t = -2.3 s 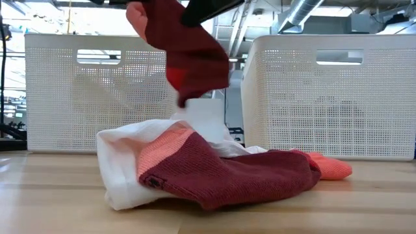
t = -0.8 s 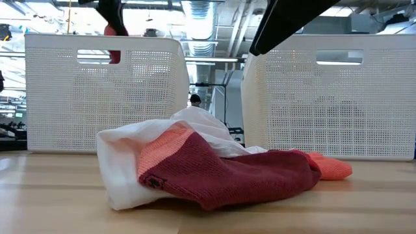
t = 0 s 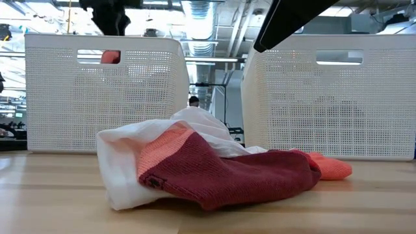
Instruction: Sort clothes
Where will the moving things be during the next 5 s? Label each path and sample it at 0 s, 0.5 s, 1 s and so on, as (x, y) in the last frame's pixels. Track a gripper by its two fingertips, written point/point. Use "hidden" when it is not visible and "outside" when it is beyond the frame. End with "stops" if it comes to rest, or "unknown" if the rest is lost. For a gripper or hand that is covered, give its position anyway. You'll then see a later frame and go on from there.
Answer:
white cloth: (174, 155) (174, 155) (174, 155) (174, 155) (174, 155) (174, 155) (174, 155) (174, 155) (174, 155) (175, 150) (175, 128)
coral sock: (283, 164) (283, 164) (283, 164) (283, 164) (283, 164) (283, 164) (283, 164) (283, 164) (282, 164) (280, 164) (272, 163)
robot's left gripper: (123, 51)/(118, 50) outside outside outside (139, 59)/(105, 50) (178, 115)/(161, 120) (184, 123)/(169, 128) (185, 121)/(176, 124) (179, 121)/(178, 121) (181, 109)/(181, 109) (184, 47)/(184, 47)
robot's right gripper: (258, 46)/(253, 48) (253, 50)/(249, 50) (259, 53)/(253, 52) (262, 55)/(256, 54) (273, 49)/(266, 50) (282, 44)/(272, 46) (295, 74)/(284, 71) (299, 90)/(288, 85) (289, 83)/(280, 80) (274, 75)/(268, 71) (250, 56)/(250, 55)

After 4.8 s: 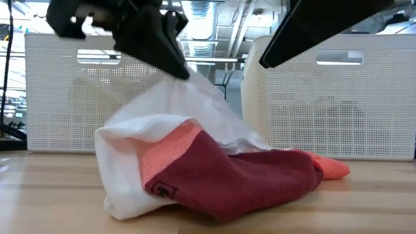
white cloth: (177, 139) (172, 112) (163, 89) (151, 71) (145, 61) (145, 59) (146, 57) (146, 55) hidden hidden hidden
maroon sock with pink toe: (228, 174) (204, 168) (195, 166) (201, 168) (209, 170) stops
coral sock: (280, 164) (261, 162) (251, 161) (248, 160) stops
white perforated basket: (332, 98) (332, 98) (332, 98) (332, 98) (330, 97) (327, 97) (324, 97) stops
robot's left gripper: (185, 76)/(185, 76) (179, 17)/(179, 17) outside outside outside (32, 17)/outside (54, 47)/(15, 41) (59, 57)/(23, 53) (63, 50)/(27, 44) (88, 32)/(58, 24) (93, 37)/(52, 27)
robot's right gripper: (259, 63)/(257, 62) (227, 48)/(234, 47) (176, 44)/(188, 47) (159, 11)/(160, 11) outside outside (151, 7)/(151, 7) (155, 54)/(156, 55) (164, 65)/(169, 71) (167, 9)/(170, 22) outside

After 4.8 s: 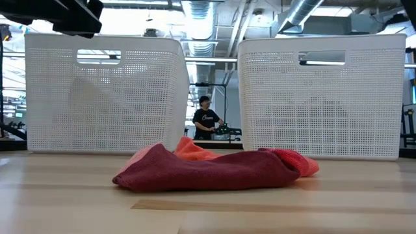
maroon sock with pink toe: (209, 170) (209, 170) (209, 170) (212, 170) (223, 173) (231, 165) (221, 135) (182, 68) (170, 2) (162, 1) (136, 24)
robot's left gripper: (96, 26)/(65, 16) (119, 73)/(80, 72) (155, 90)/(118, 86) (155, 129)/(119, 129) (178, 171)/(153, 179) (167, 165)/(166, 166) (163, 106)/(163, 106) (151, 24)/(151, 24) outside outside (114, 9)/(114, 9)
robot's right gripper: outside outside outside outside outside outside (370, 29)/(323, 55) (322, 99)/(299, 101) (288, 124)/(284, 118) (276, 140)/(276, 134) (267, 137)/(270, 133)

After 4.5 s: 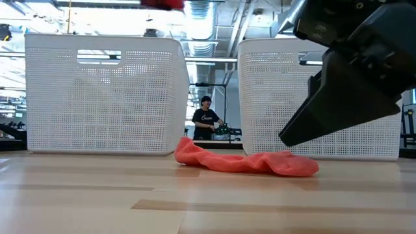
maroon sock with pink toe: (162, 1) (136, 24) (110, 46) (95, 60) hidden hidden hidden hidden hidden hidden hidden
coral sock: (246, 160) (246, 160) (246, 160) (244, 160) (237, 160) (230, 159) (227, 124) (213, 52) (193, 2) (183, 1) hidden
robot's left gripper: outside (114, 9)/(114, 9) (102, 37)/(101, 37) (100, 60)/(100, 60) (116, 39)/(113, 35) outside outside outside outside outside outside
robot's right gripper: (276, 140)/(276, 134) (267, 137)/(270, 133) (262, 137)/(267, 134) (261, 144)/(268, 140) (254, 186)/(263, 175) (264, 190)/(264, 189) (258, 132)/(258, 132) outside outside outside outside

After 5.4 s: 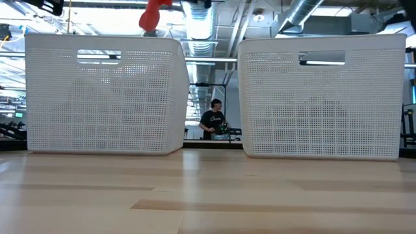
coral sock: (153, 11) (147, 30) hidden hidden hidden hidden hidden hidden hidden hidden hidden
robot's right gripper: outside (153, 17)/(153, 17) (153, 42)/(154, 44) (150, 40)/(159, 49) outside outside outside outside outside outside outside

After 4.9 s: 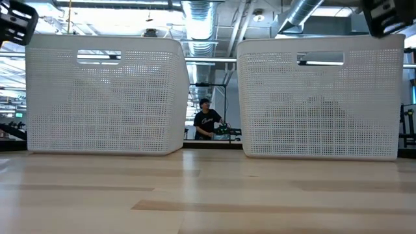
robot's left gripper: outside outside outside outside (6, 48)/outside (54, 55)/(28, 39) (60, 55)/(36, 41) (66, 55)/(43, 45) (59, 51)/(33, 42) stops
robot's right gripper: outside outside/(383, 44) (407, 55)/(347, 82) (357, 62)/(322, 89) (393, 53)/(340, 81) outside/(377, 79) outside/(390, 68) outside/(380, 47) outside/(381, 51) stops

